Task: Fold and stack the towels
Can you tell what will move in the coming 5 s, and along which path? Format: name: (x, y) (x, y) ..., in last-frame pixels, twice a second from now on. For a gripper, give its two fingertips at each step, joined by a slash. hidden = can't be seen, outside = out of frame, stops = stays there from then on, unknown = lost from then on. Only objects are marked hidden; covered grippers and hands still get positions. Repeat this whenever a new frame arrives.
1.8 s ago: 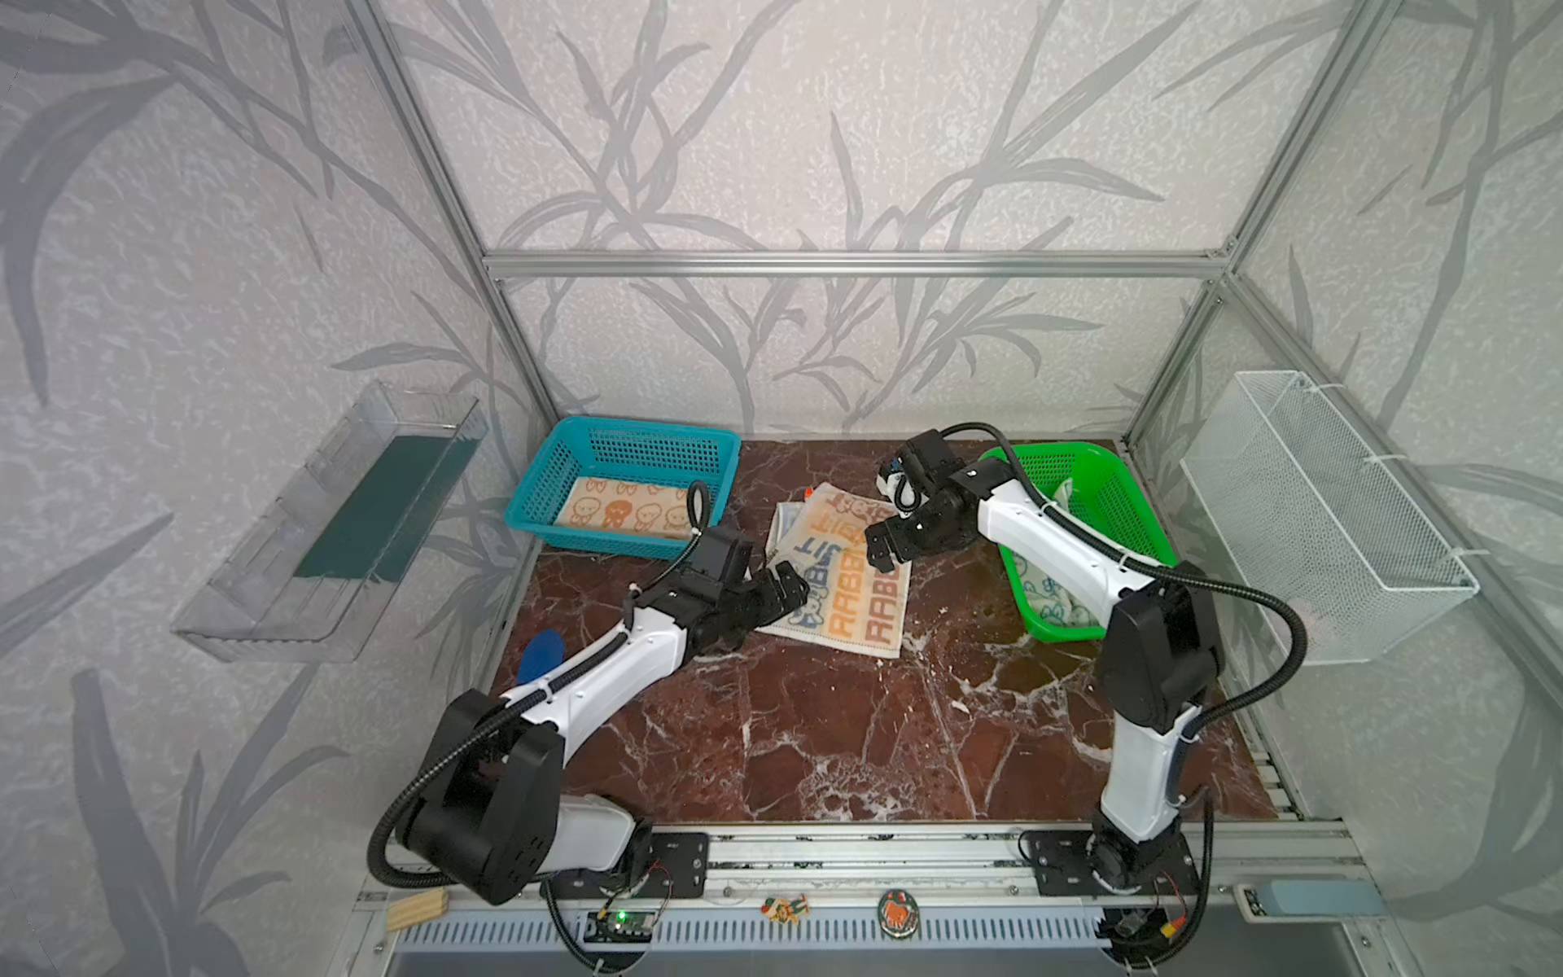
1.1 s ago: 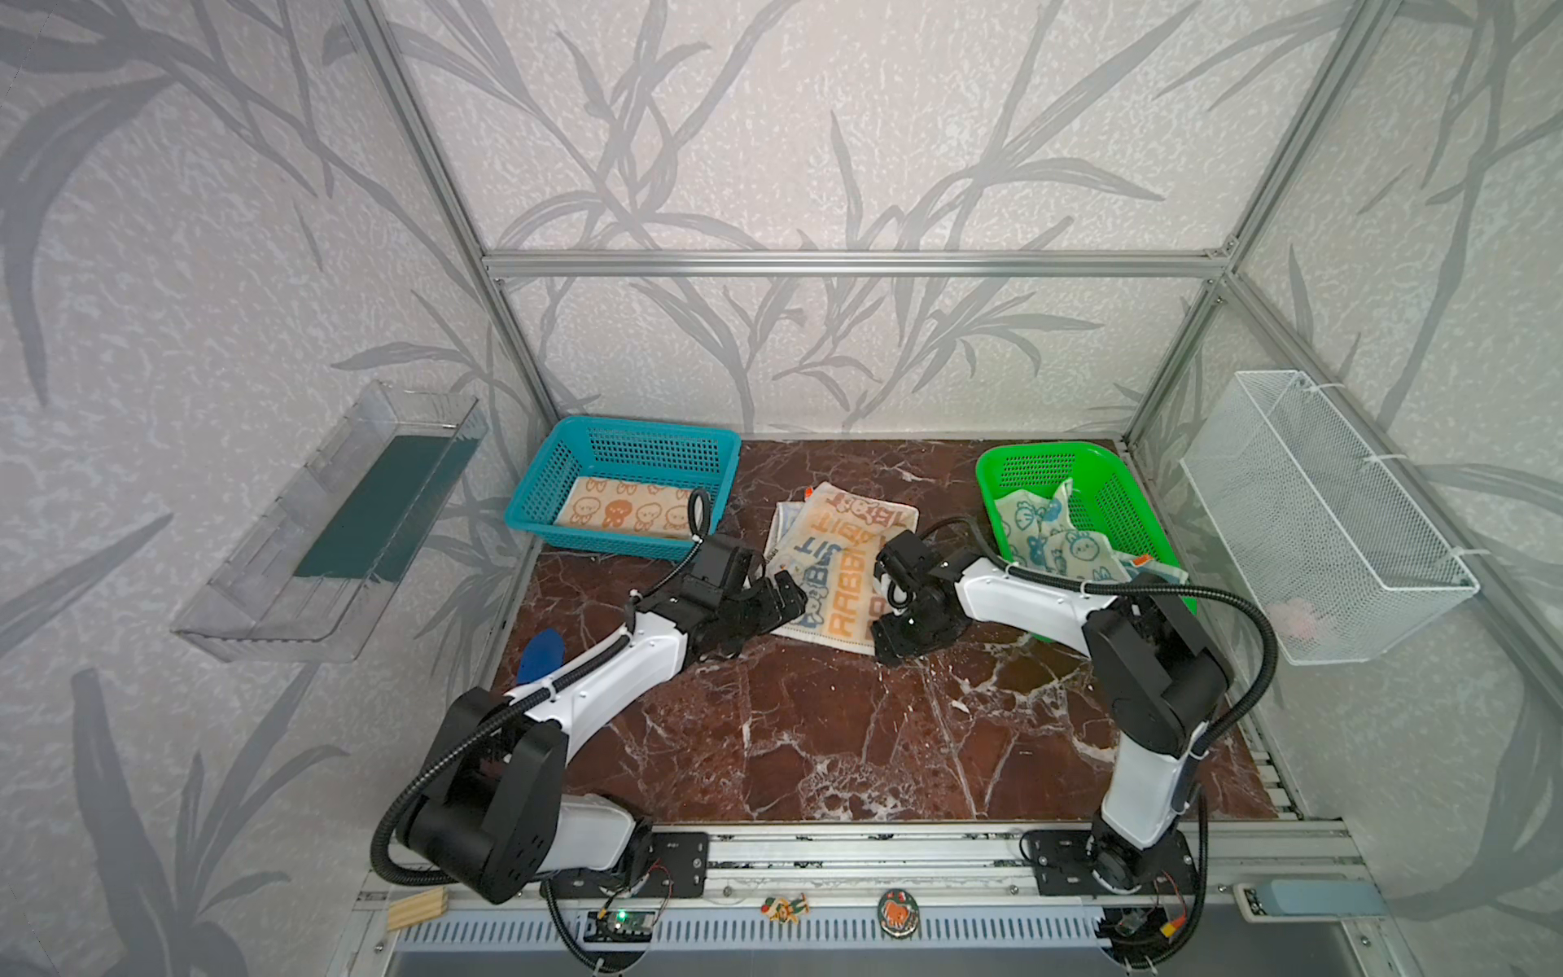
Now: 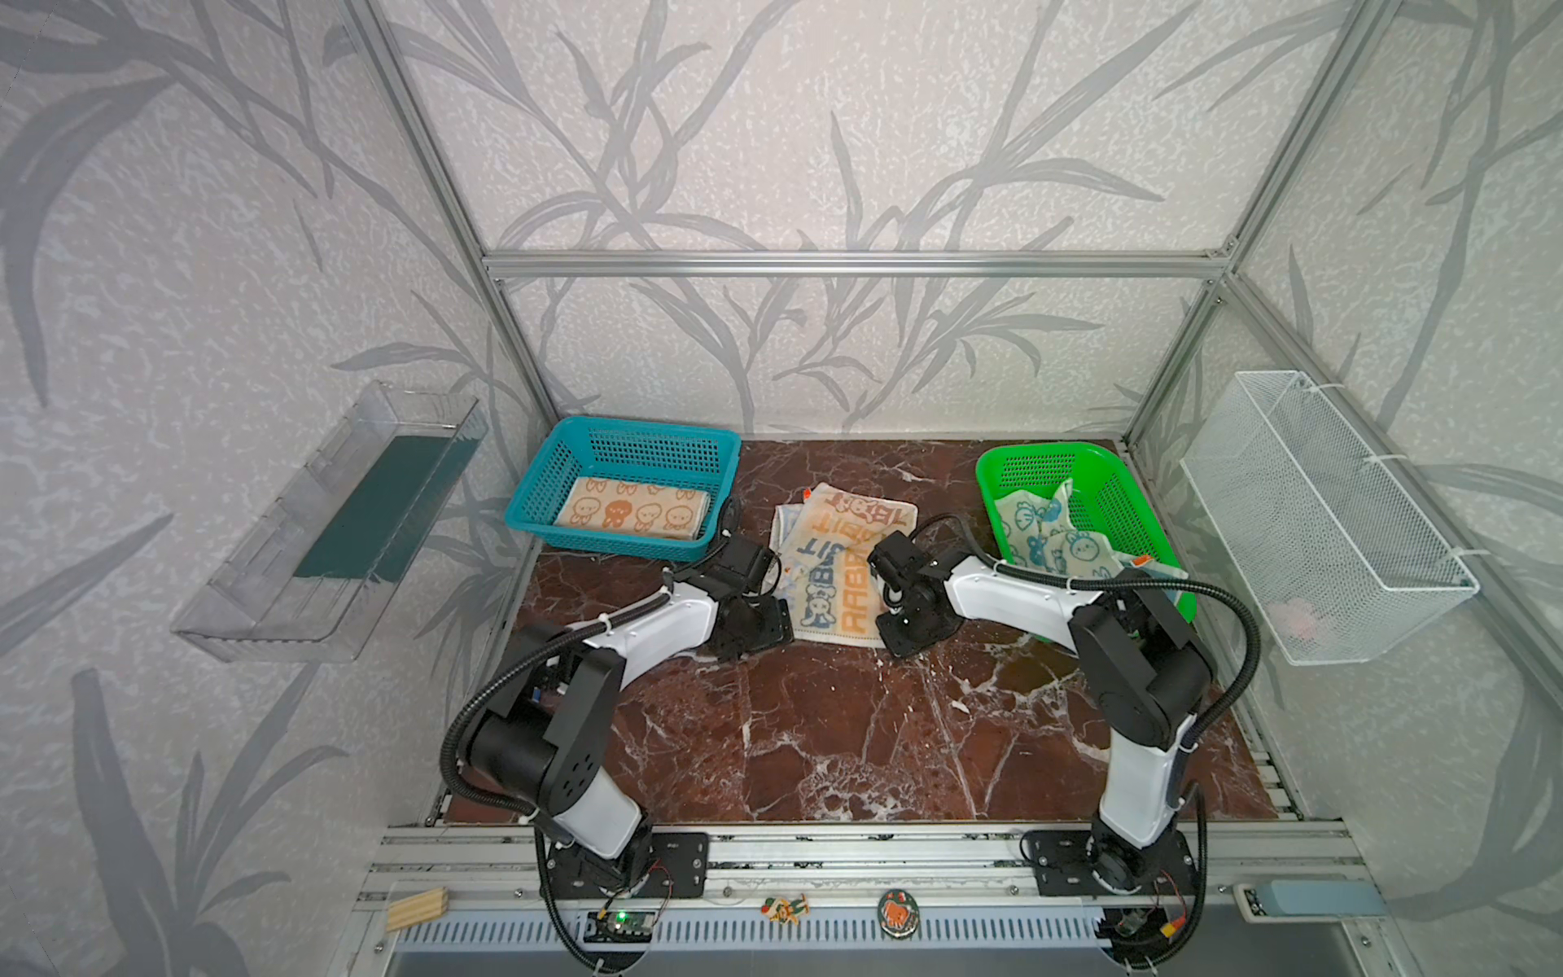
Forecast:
striped RABBIT print towel: (840, 567) (845, 569) (847, 569) (850, 572) (869, 493) (864, 472) (855, 476) (857, 528) (860, 579) (856, 567) (855, 563)
robot's left gripper: (751, 645)/(791, 634) (763, 634)/(794, 630) (777, 636)/(795, 637) (806, 639)/(806, 639) (810, 422)/(810, 422) (794, 354)/(794, 354) (760, 390)/(761, 390) (756, 425)/(756, 425) (787, 443)/(788, 443) (786, 482)/(786, 482) (784, 575)/(784, 575)
robot's right gripper: (901, 646)/(902, 646) (912, 648)/(912, 648) (913, 648)/(913, 648) (919, 644)/(919, 644) (928, 454)/(928, 454) (951, 374)/(952, 374) (980, 414)/(980, 414) (1003, 429)/(1004, 429) (940, 437)/(940, 437) (926, 493)/(926, 493) (929, 576)/(929, 576)

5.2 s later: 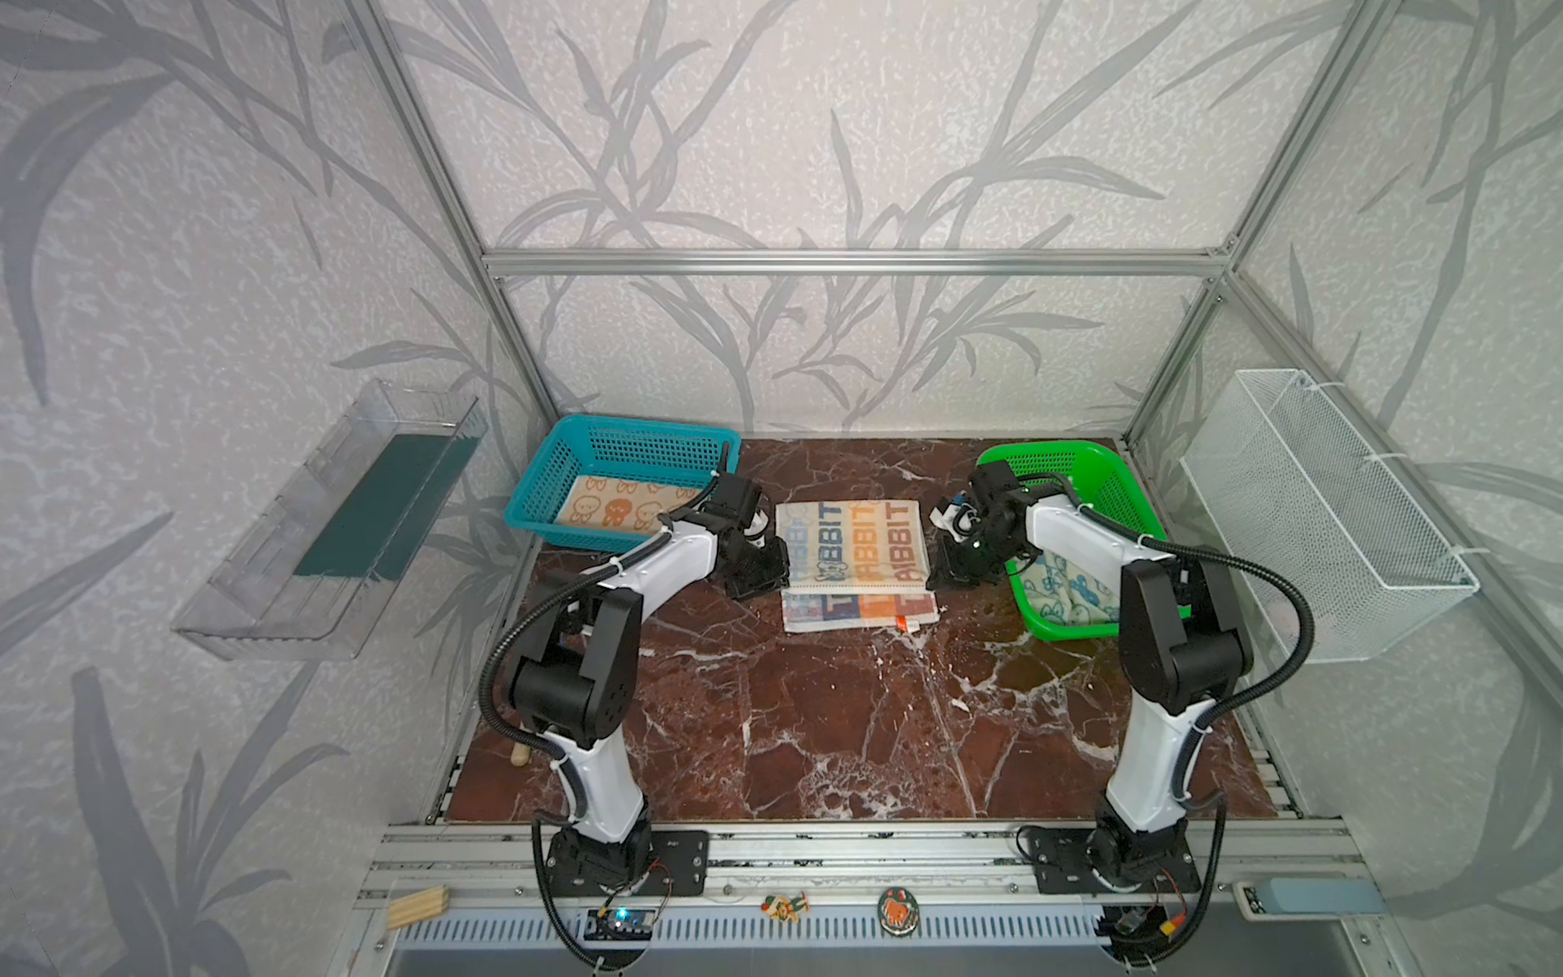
robot's left gripper: (786, 583)/(786, 583) (794, 567)/(795, 567) (796, 608)/(796, 608) (793, 624)/(793, 624) (785, 623)/(789, 621) (754, 596)/(806, 577) (801, 590)/(842, 561) (794, 621)/(832, 589) (793, 562)/(834, 532) (812, 534)/(847, 503) (798, 537)/(831, 505)
robot's right gripper: (930, 586)/(931, 586) (941, 563)/(941, 563) (942, 624)/(942, 624) (936, 634)/(939, 634) (936, 636)/(949, 636) (920, 606)/(962, 607) (873, 599)/(913, 607) (875, 616)/(915, 625) (878, 588)/(918, 593) (859, 508)/(892, 523) (858, 512)/(887, 532)

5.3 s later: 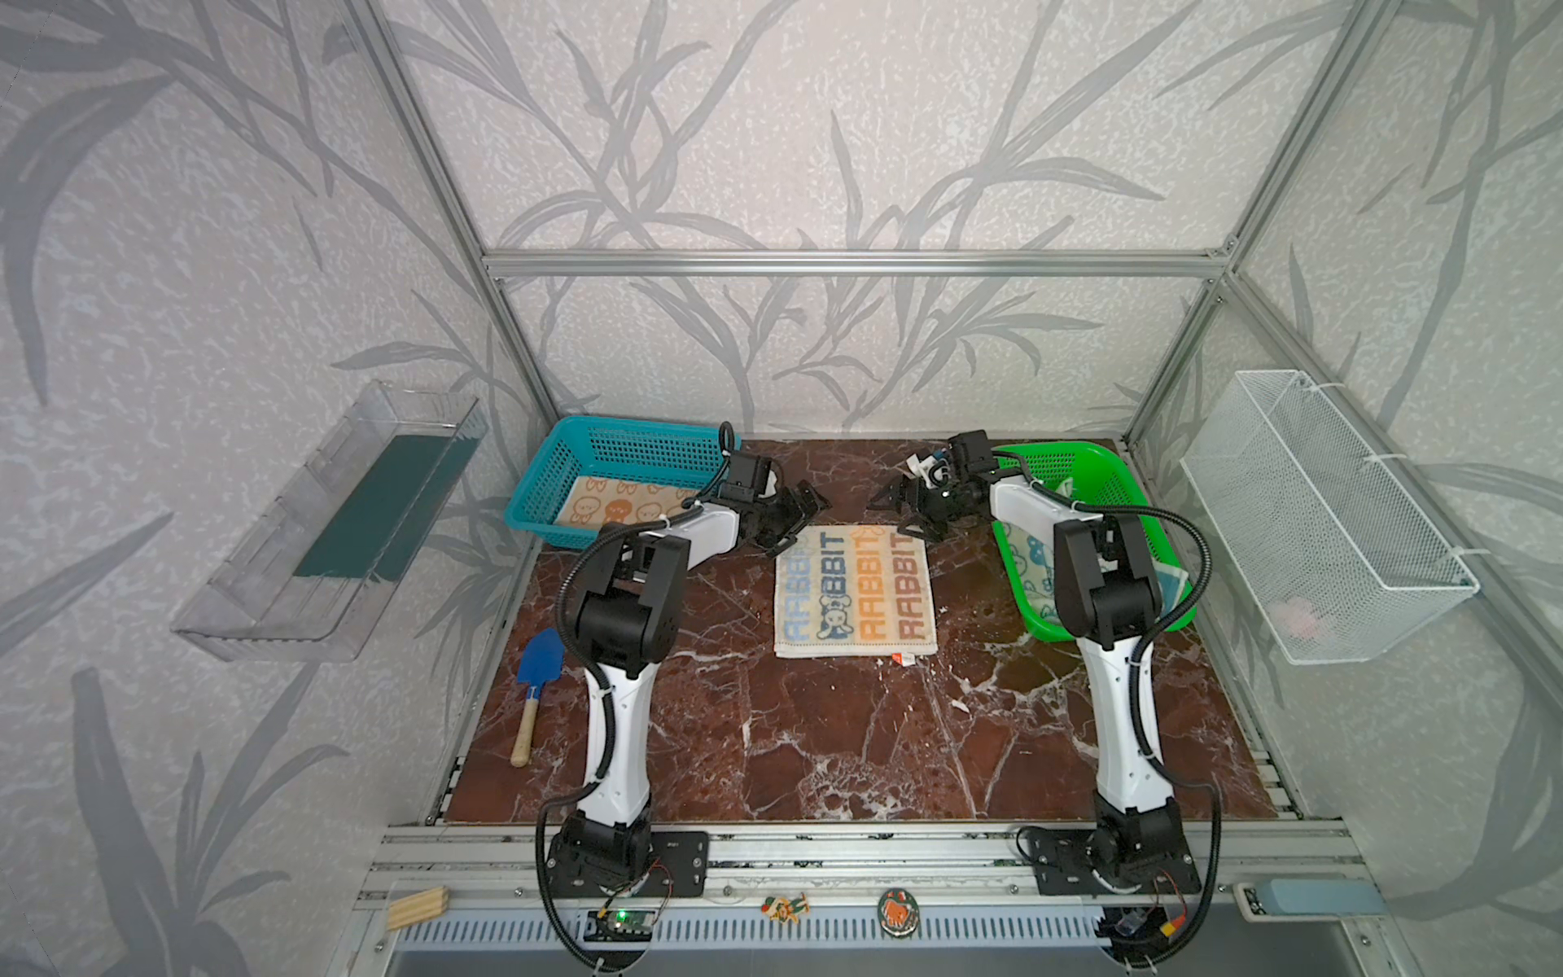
robot's left gripper: (796, 537)/(828, 505) (796, 535)/(827, 504) (789, 538)/(823, 508) (790, 518)/(826, 488) (778, 531)/(814, 502) (765, 533)/(804, 508) (760, 515)/(808, 503) (769, 523)/(819, 516) (765, 529)/(815, 523) (761, 540)/(800, 533) (767, 536)/(789, 533)
robot's right gripper: (870, 507)/(897, 528) (883, 508)/(911, 526) (899, 513)/(933, 529) (891, 500)/(925, 515) (867, 517)/(901, 532) (873, 513)/(910, 524) (887, 519)/(926, 520) (889, 526)/(914, 524) (893, 524)/(898, 523) stops

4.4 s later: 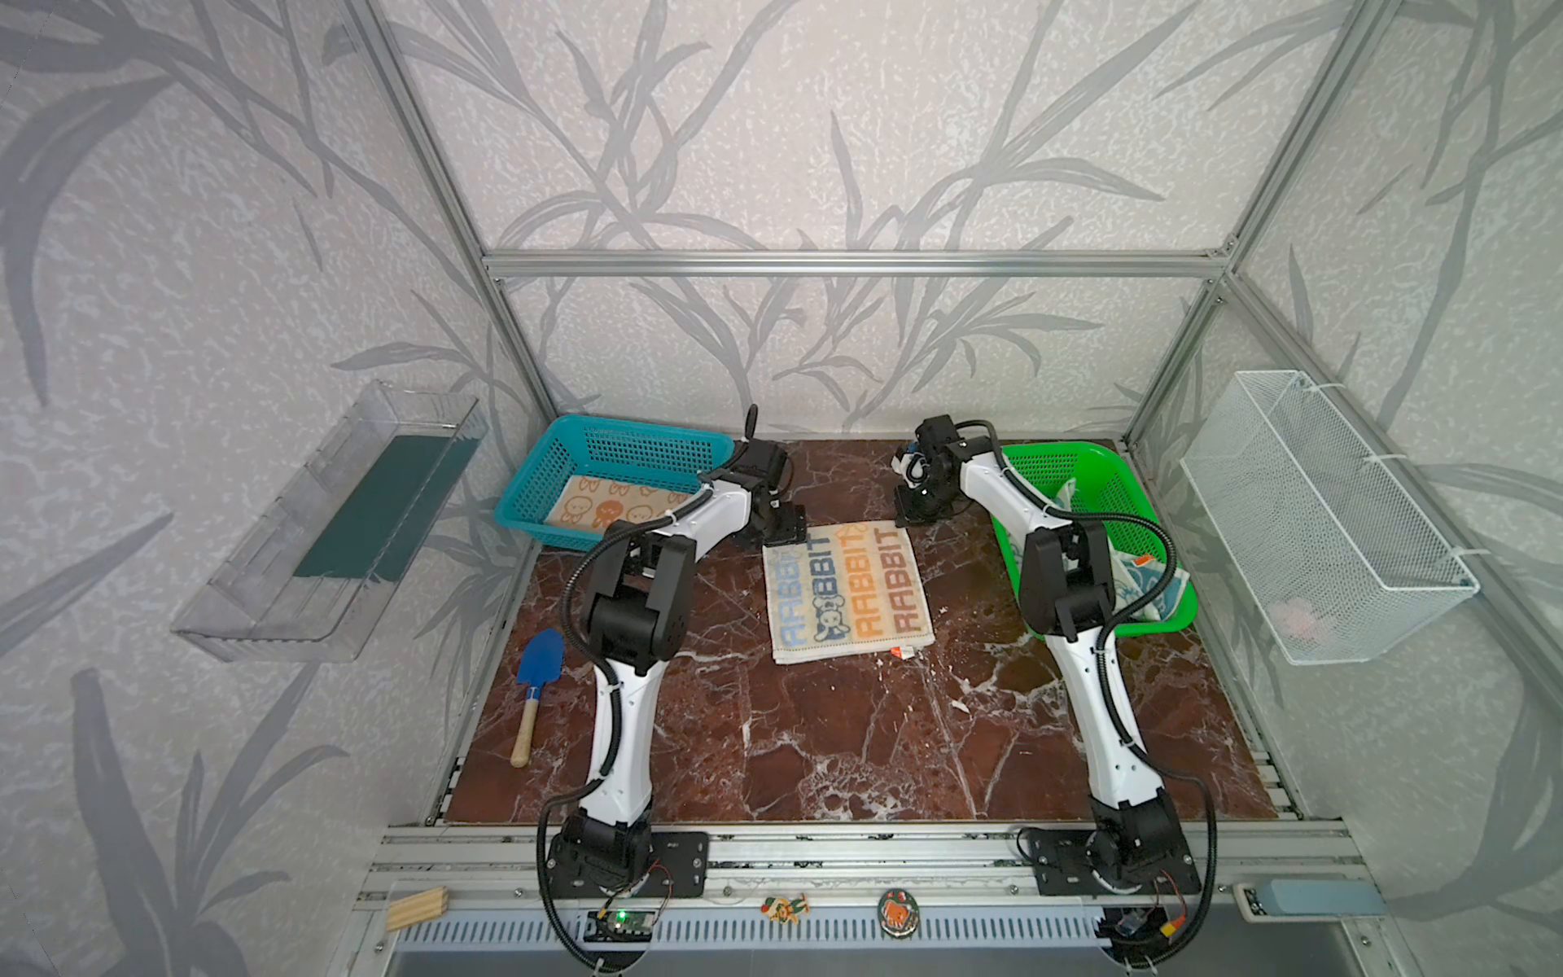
striped RABBIT print towel: (845, 591) (845, 591) (845, 591) (845, 591) (845, 587) (846, 588) (847, 603) (849, 617) stops
robot's left gripper: (762, 540)/(803, 534) (765, 536)/(791, 532) (772, 536)/(780, 535) (776, 533)/(776, 533) (777, 515)/(777, 515) (774, 524)/(774, 524) (773, 550)/(773, 550) (774, 595)/(774, 595) (775, 612)/(777, 612) (757, 608)/(799, 597) (792, 614)/(834, 594)
robot's right gripper: (895, 524)/(895, 524) (896, 525)/(896, 524) (898, 525)/(899, 525) (905, 527)/(905, 527) (912, 514)/(912, 514) (922, 526)/(922, 526) (928, 560)/(928, 560) (930, 604)/(930, 604) (930, 621)/(930, 621) (916, 618)/(946, 620) (885, 611)/(921, 617)

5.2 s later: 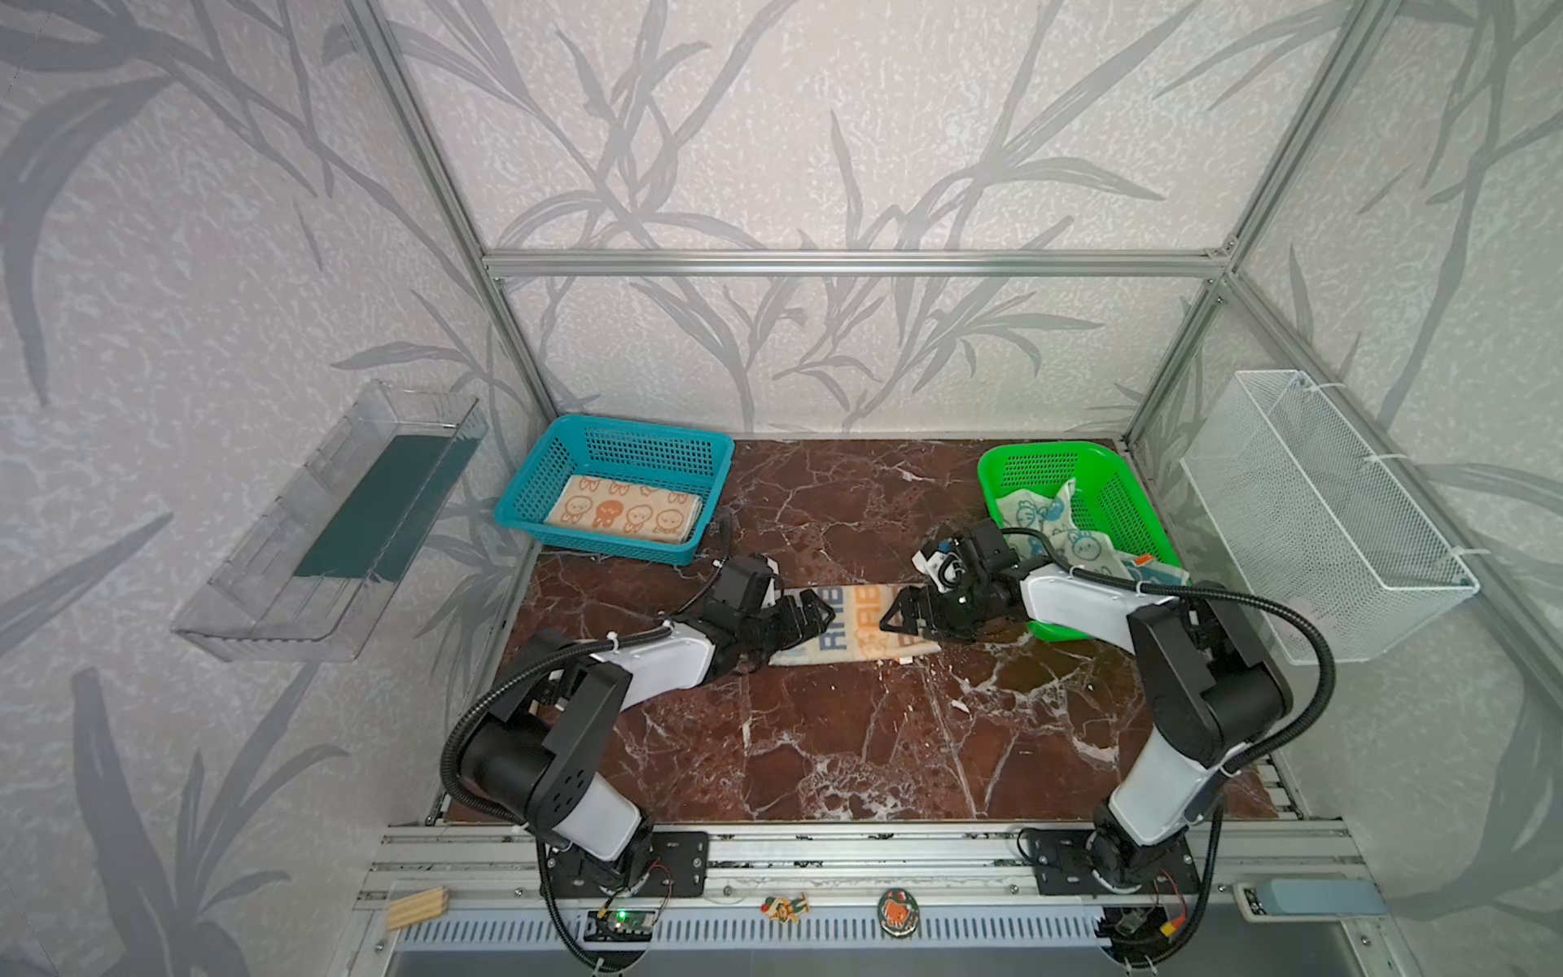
striped RABBIT print towel: (852, 623) (852, 621) (856, 620) (857, 620) (857, 619) (857, 617) (860, 610) (862, 606) (862, 610) (852, 611) (817, 578)
robot's left gripper: (791, 636)/(833, 614) (787, 601)/(836, 586) (779, 649)/(826, 630) (778, 640)/(827, 622) (773, 628)/(825, 614) (781, 628)/(831, 616) (805, 614)/(836, 605) (820, 613)/(826, 611) (817, 614)/(819, 614) (797, 613)/(798, 613) (769, 538)/(771, 538)

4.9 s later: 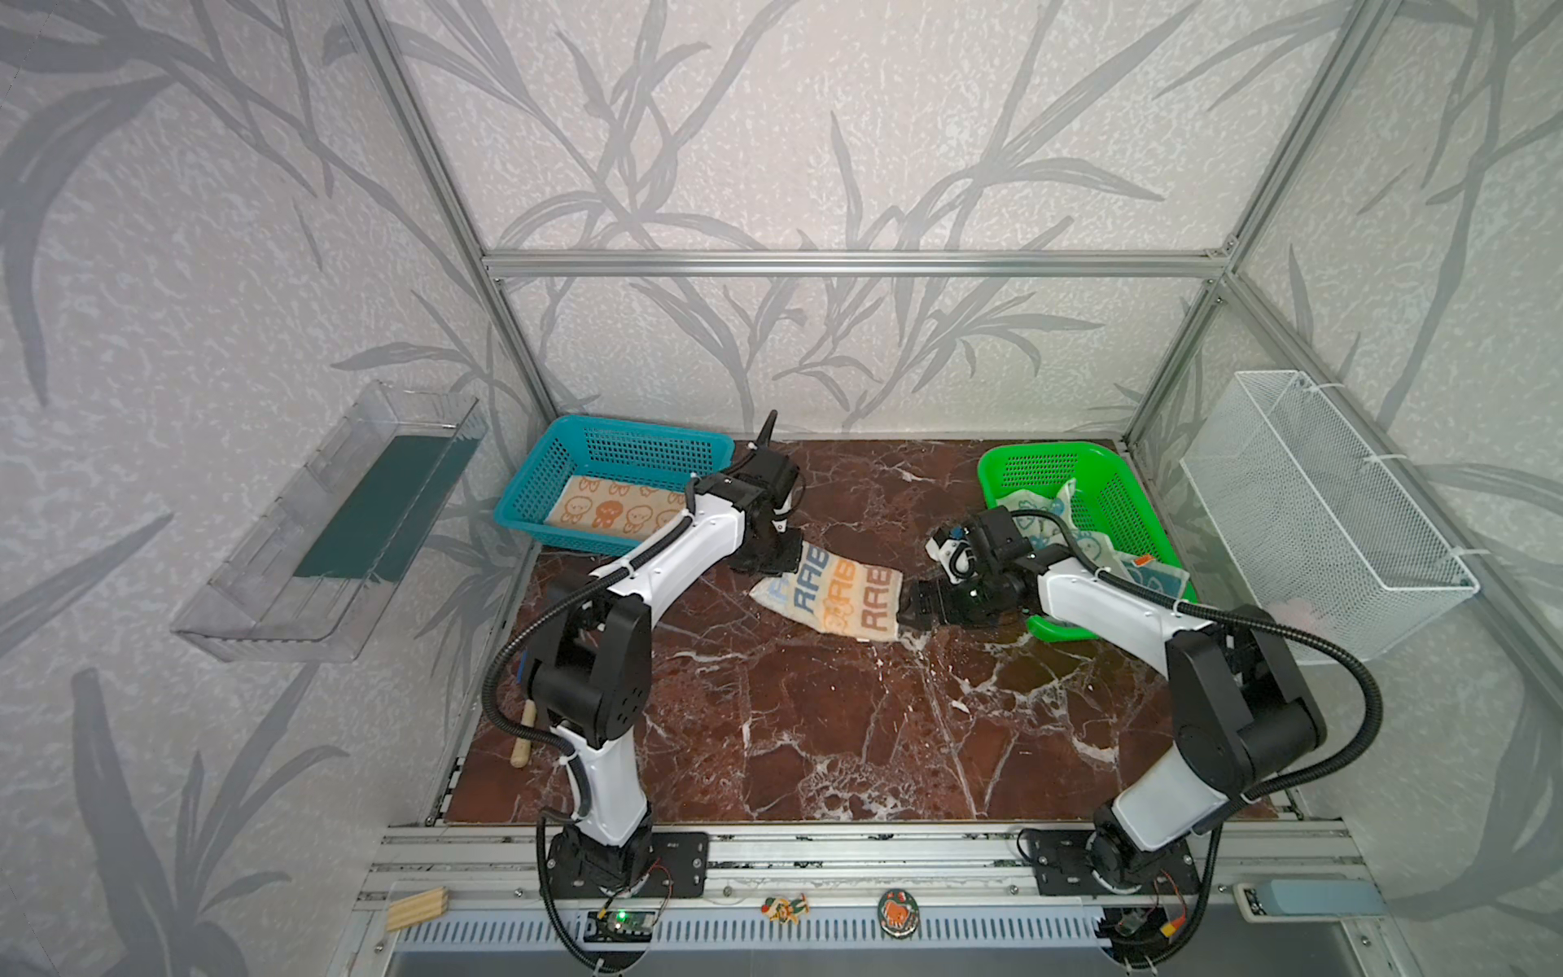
striped RABBIT print towel: (833, 591) (774, 541) (738, 513) (692, 501) (672, 501) (654, 509) stops
robot's left gripper: (780, 567)/(782, 567) (736, 500)/(738, 500) (691, 475)/(693, 476) (639, 481)/(640, 482) (618, 486)/(619, 487) (601, 483)/(602, 484) (595, 485)/(596, 486) (583, 487)/(584, 488) (557, 482)/(592, 502) (557, 457)/(618, 463) (638, 522)/(686, 496)
robot's right gripper: (899, 618)/(943, 618) (880, 577)/(922, 577) (837, 555)/(877, 544) (805, 542)/(845, 529) (799, 537)/(839, 525) (799, 540)/(839, 528) (799, 544)/(839, 532) (798, 545)/(838, 533) (797, 546)/(836, 536) (761, 520)/(806, 513) (725, 526)/(774, 521)

